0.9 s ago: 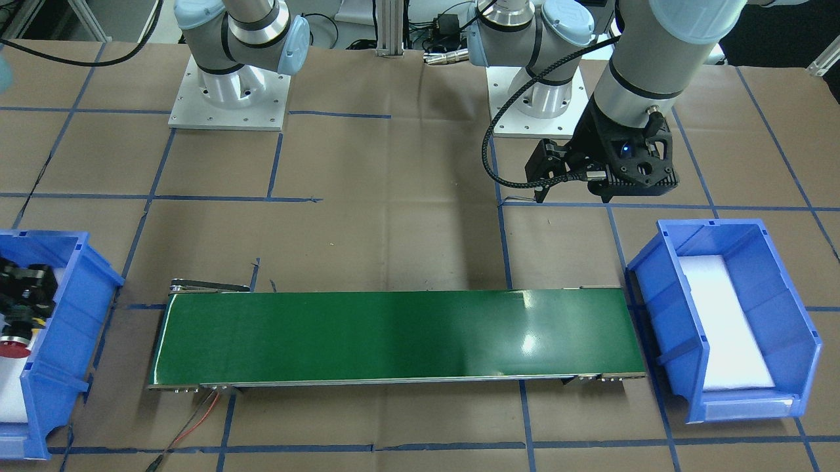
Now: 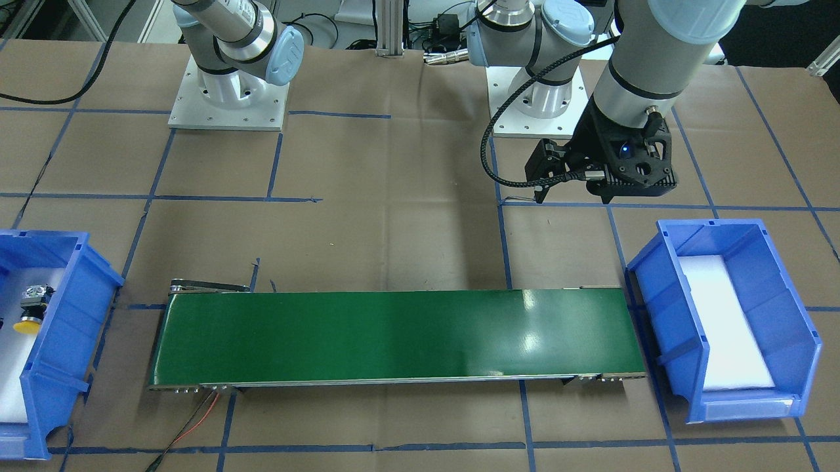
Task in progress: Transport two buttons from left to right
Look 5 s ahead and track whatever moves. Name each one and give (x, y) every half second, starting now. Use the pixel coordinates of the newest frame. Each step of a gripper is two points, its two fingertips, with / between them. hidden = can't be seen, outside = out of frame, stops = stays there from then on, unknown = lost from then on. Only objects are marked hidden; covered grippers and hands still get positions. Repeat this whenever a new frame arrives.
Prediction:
robot's right gripper: outside (8, 346)/outside (18, 354)/outside (24, 356)/outside (27, 355)/outside outside (34, 268)/outside (185, 196)/(116, 196) (256, 172)/(190, 169) (267, 172)/(203, 169) (262, 156)/(196, 153)

